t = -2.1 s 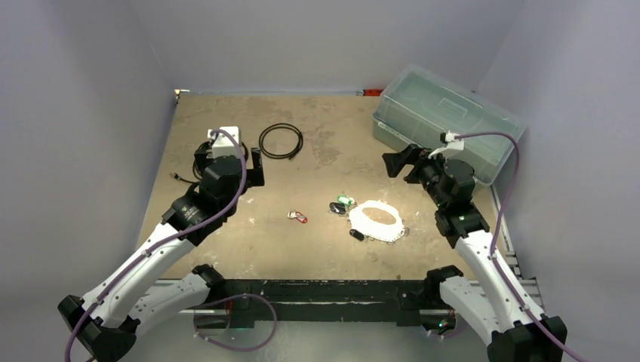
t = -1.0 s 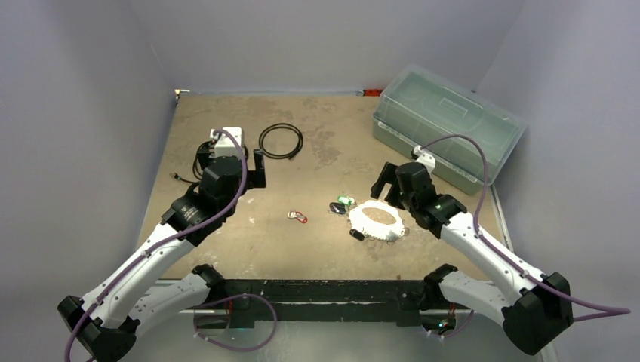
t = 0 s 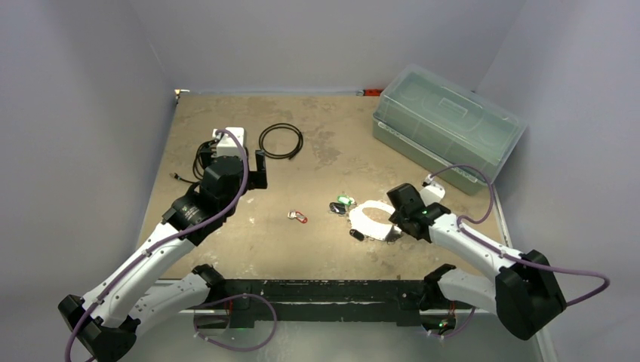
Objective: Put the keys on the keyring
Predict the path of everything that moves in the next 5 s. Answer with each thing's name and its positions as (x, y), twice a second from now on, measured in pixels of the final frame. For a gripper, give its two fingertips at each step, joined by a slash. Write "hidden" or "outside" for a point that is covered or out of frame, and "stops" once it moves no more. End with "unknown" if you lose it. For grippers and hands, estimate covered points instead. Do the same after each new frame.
large flat metal keyring with attached keys: (376, 220) (376, 220) (376, 220) (375, 219) (373, 215) (370, 204) (365, 194) (350, 202) (328, 220) (320, 236) (320, 241)
robot's left gripper: (225, 163)/(260, 165) (226, 163)/(260, 165) (226, 163)/(261, 165) (226, 163)/(261, 165) (227, 163)/(261, 166) (229, 163)/(264, 166) (241, 161)/(272, 168) (271, 169)/(293, 185) (301, 194)/(306, 211) (308, 207)/(309, 222) (311, 210)/(311, 222)
robot's right gripper: (398, 217)/(409, 225) (399, 218)/(405, 222) (400, 219)/(404, 221) (402, 221)/(402, 221) (397, 212)/(397, 212) (392, 191)/(392, 191) (376, 178)/(376, 178) (355, 180)/(355, 180) (330, 206)/(330, 206) (317, 218)/(317, 218) (314, 220)/(314, 220)

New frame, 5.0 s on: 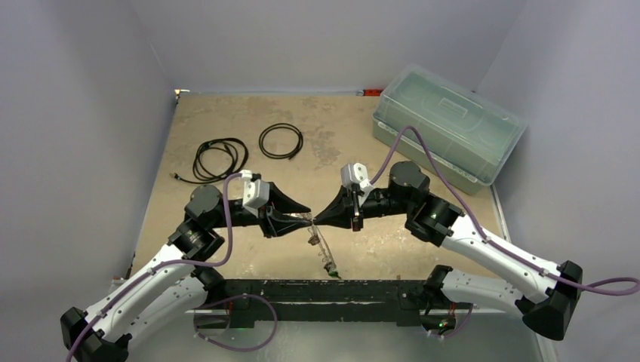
large flat metal keyring with attached keys: (320, 241) (333, 236) (323, 228) (310, 223) (306, 225) (304, 223) (303, 219) (302, 218) (301, 222) (303, 224) (306, 220)
robot's left gripper: (311, 211)/(311, 222) (312, 219)/(312, 221) (306, 215)/(306, 216) (301, 209)/(302, 211) (300, 208)/(300, 210) (298, 204)/(298, 206) (296, 202)/(297, 204) (295, 200)/(295, 202) (294, 198)/(296, 203) (285, 185)/(293, 206) (297, 200)/(300, 218)
robot's right gripper: (313, 220)/(313, 220) (311, 222)/(311, 222) (309, 225)/(308, 212) (313, 217)/(314, 198) (305, 216)/(306, 205) (302, 214)/(301, 206) (299, 211)/(298, 206) (296, 207)/(296, 206) (298, 208)/(298, 208) (308, 207)/(308, 207) (306, 214)/(306, 214)

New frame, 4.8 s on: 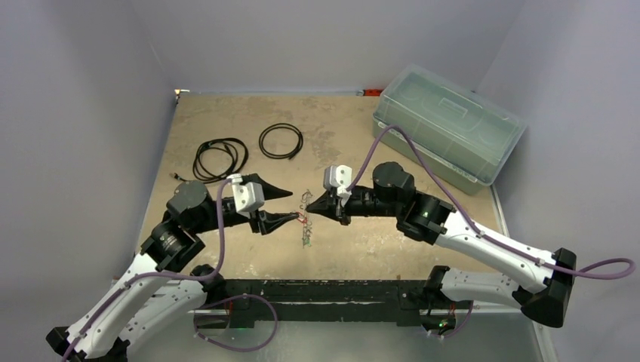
large flat metal keyring with attached keys: (306, 217) (307, 227) (305, 235) (306, 233) (308, 237) (301, 237) stops
robot's left gripper: (294, 194)/(299, 213) (300, 209)/(301, 221) (306, 218)/(306, 226) (307, 222)/(307, 224) (304, 221)/(304, 223) (299, 220)/(299, 222) (296, 220)/(297, 222) (297, 217)/(297, 219) (297, 216)/(297, 218) (295, 216)/(295, 219) (292, 208)/(294, 219)
robot's right gripper: (306, 209)/(306, 209) (304, 223)/(304, 223) (306, 223)/(306, 223) (307, 223)/(307, 223) (324, 224)/(327, 200) (312, 228)/(312, 214) (303, 229)/(303, 217) (300, 229)/(299, 218) (298, 224)/(298, 219) stops

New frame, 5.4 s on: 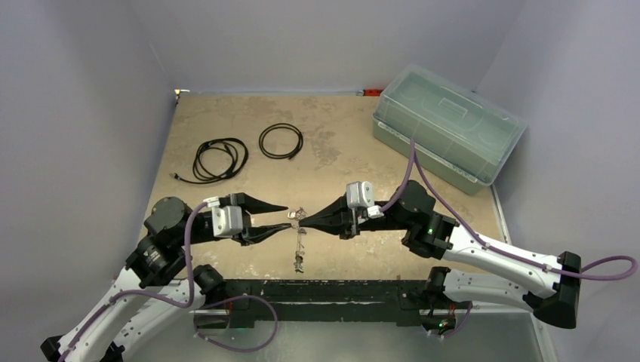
large flat metal keyring with attached keys: (299, 238) (324, 244) (325, 241) (325, 241) (325, 241) (324, 239) (316, 228) (318, 214) (328, 205) (314, 236) (324, 237)
key with red tag: (297, 216) (297, 216) (297, 216) (297, 216) (297, 216) (297, 214) (299, 204) (301, 194) stops
robot's left gripper: (289, 208)/(292, 223) (289, 190)/(297, 208) (271, 174)/(293, 196) (269, 173)/(292, 194) (269, 174)/(291, 195) (270, 175)/(292, 195) (270, 175)/(292, 196) (274, 178)/(293, 200) (288, 178)/(302, 212) (298, 190)/(302, 231) (314, 207)/(310, 242)
robot's right gripper: (299, 223)/(299, 223) (301, 195)/(302, 193) (324, 191)/(349, 184) (336, 212)/(353, 207) (333, 218)/(345, 214) (336, 220)/(342, 218) (338, 221)/(338, 221) (338, 207)/(338, 207) (329, 185)/(329, 185) (317, 220)/(317, 220) (315, 231)/(315, 231)

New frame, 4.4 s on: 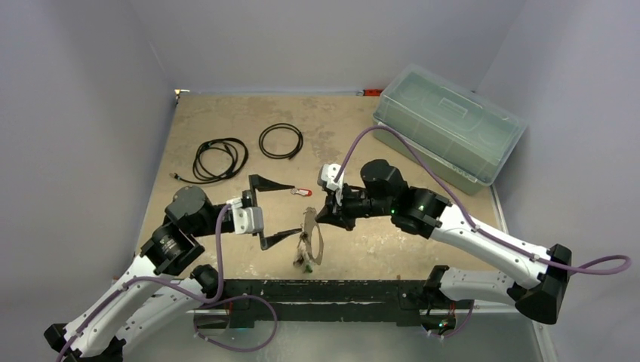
large flat metal keyring with attached keys: (312, 236) (325, 235) (315, 253) (319, 251) (323, 244) (323, 236) (319, 230) (319, 229) (318, 230) stops
robot's left gripper: (296, 188)/(302, 228) (313, 206)/(309, 242) (318, 215)/(313, 246) (319, 232)/(316, 243) (319, 234)/(318, 237) (317, 225)/(317, 227) (308, 225)/(308, 227) (308, 224)/(307, 227) (307, 224)/(307, 227) (307, 219)/(307, 230) (306, 212)/(306, 225)
robot's right gripper: (317, 217)/(317, 217) (315, 229)/(315, 229) (311, 236)/(311, 236) (310, 235)/(310, 235) (311, 232)/(311, 232) (328, 229)/(330, 202) (315, 225)/(317, 207) (306, 227)/(306, 216) (302, 225)/(302, 221) stops

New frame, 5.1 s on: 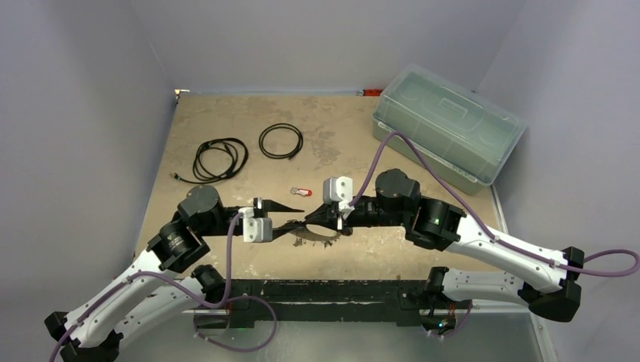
large flat metal keyring with attached keys: (315, 232) (321, 224) (322, 222) (323, 222) (323, 223) (323, 223) (323, 224) (321, 226) (317, 228) (317, 219) (338, 208)
robot's left gripper: (306, 212)/(306, 224) (308, 218)/(308, 221) (303, 219)/(303, 221) (302, 219)/(302, 221) (303, 221)/(303, 223) (304, 220)/(304, 222) (305, 221)/(305, 223) (307, 222)/(307, 224) (306, 210)/(307, 229) (292, 198)/(299, 225) (269, 168)/(297, 187)
robot's right gripper: (305, 219)/(305, 219) (307, 216)/(307, 216) (316, 223)/(318, 205) (305, 231)/(306, 210) (304, 225)/(304, 214) (303, 222)/(303, 217) (304, 223)/(305, 218) (306, 224)/(306, 222) (308, 222)/(308, 222) (309, 209)/(309, 209) (334, 195)/(334, 195)

